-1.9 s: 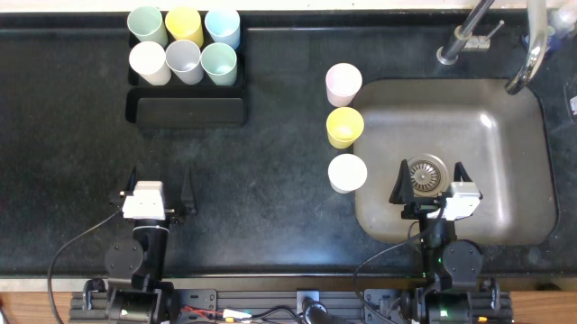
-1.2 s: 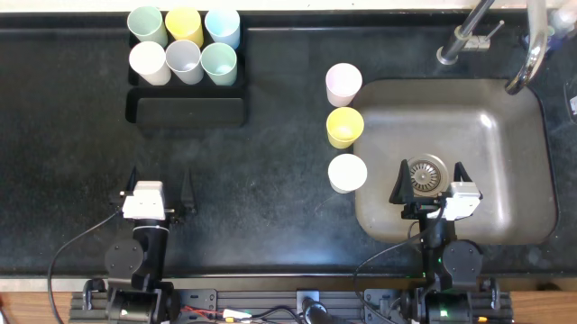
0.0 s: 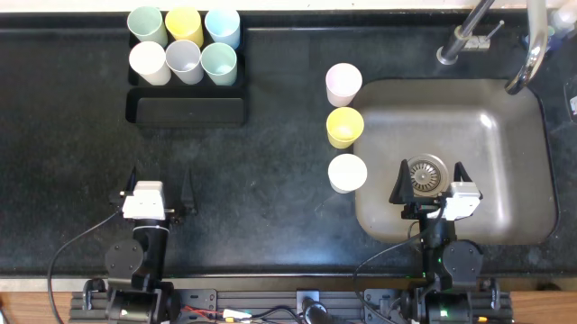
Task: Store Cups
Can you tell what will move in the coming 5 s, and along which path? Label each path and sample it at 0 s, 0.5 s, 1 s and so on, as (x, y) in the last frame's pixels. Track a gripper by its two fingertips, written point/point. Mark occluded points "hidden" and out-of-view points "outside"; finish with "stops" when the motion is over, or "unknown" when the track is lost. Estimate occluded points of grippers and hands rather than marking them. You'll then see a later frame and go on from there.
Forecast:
pink cup: (343, 85) (343, 85) (343, 85) (343, 85) (343, 85) (343, 85) (340, 82) (296, 57) (163, 59) (141, 80) (136, 88)
left gripper: (135, 166)/(188, 168) (129, 158)/(184, 158) (216, 22)/(272, 43) (285, 52)/(333, 61) (298, 67)/(343, 72) (302, 80)/(343, 85) (316, 83)/(332, 85) (277, 59)/(283, 61) (147, 69)/(152, 67) (126, 91)/(131, 88) (121, 98)/(125, 95)

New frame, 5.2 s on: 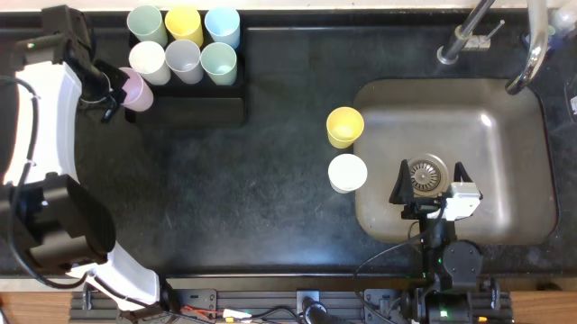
pink cup: (133, 89) (139, 94) (147, 101) stops
yellow cup: (344, 128) (344, 128) (344, 128) (344, 128) (344, 128) (344, 128) (344, 128) (330, 110) (242, 93) (183, 87) (176, 90)
left gripper: (117, 99)/(122, 96) (124, 104)/(129, 102) (132, 112)/(136, 109) (114, 131)/(145, 101) (204, 81)/(256, 79) (314, 130)/(352, 127) (323, 134)/(341, 130) (311, 116)/(320, 115) (226, 102)/(231, 100) (168, 98)/(173, 95) (162, 100)/(167, 96)

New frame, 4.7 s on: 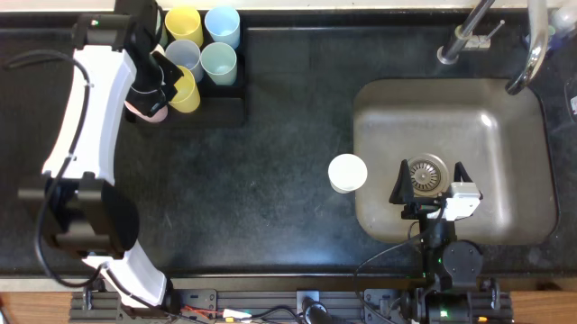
yellow cup: (179, 88) (174, 91) (177, 92) (188, 95) (184, 95) (183, 99) stops
left gripper: (165, 99)/(170, 95) (160, 101)/(165, 97) (163, 101)/(168, 97) (175, 104)/(179, 101) (171, 104)/(176, 101) (159, 117)/(183, 96) (150, 129)/(188, 104) (145, 143)/(190, 130) (141, 156)/(192, 156) (140, 163)/(193, 167) (142, 165)/(193, 167)

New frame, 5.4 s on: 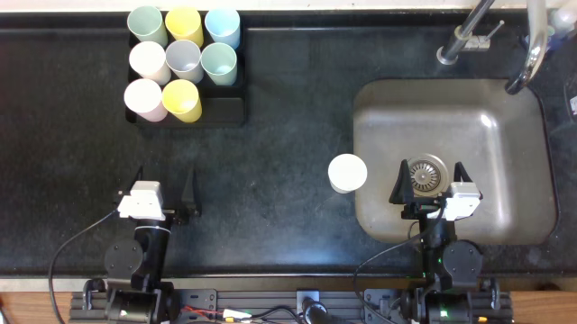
white cup: (347, 174) (347, 174) (347, 174) (347, 174) (348, 173) (352, 172) (334, 158) (286, 125) (238, 91) (221, 80) (225, 85)
right gripper: (404, 159)/(459, 162) (404, 159)/(459, 162) (381, 163)/(430, 160) (359, 168)/(401, 157) (349, 170)/(380, 158) (358, 168)/(373, 162) (345, 154)/(350, 151) (298, 121)/(304, 118) (252, 87)/(257, 84) (235, 76)/(241, 73) (238, 80)/(244, 78)

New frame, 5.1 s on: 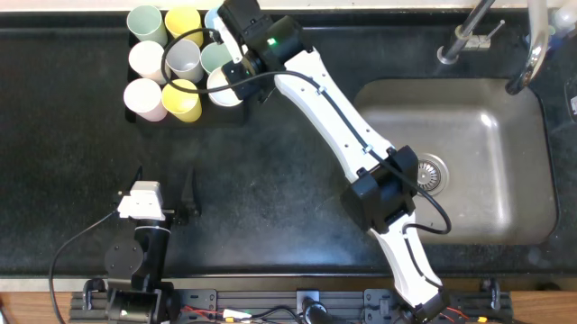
white cup: (226, 86) (228, 92) (229, 94) (228, 102) stops
right gripper: (239, 81)/(244, 78) (240, 87)/(246, 84) (241, 89)/(246, 86) (240, 96)/(245, 94) (234, 97)/(252, 88) (231, 100)/(262, 82) (239, 78)/(279, 60) (335, 106)/(386, 98) (411, 146)/(470, 151) (432, 155)/(491, 169) (441, 152)/(496, 170)

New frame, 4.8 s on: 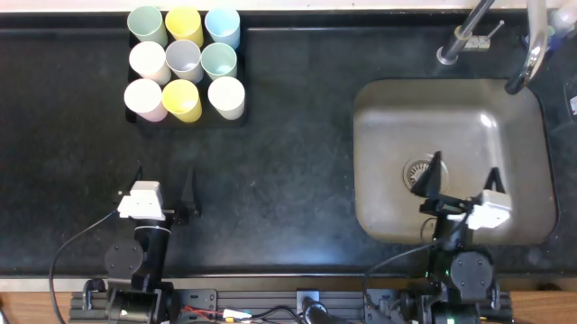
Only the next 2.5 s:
right gripper: (439, 151)/(495, 167) (444, 152)/(498, 173) (434, 155)/(487, 172) (416, 158)/(471, 165) (404, 160)/(461, 160) (403, 160)/(461, 160)

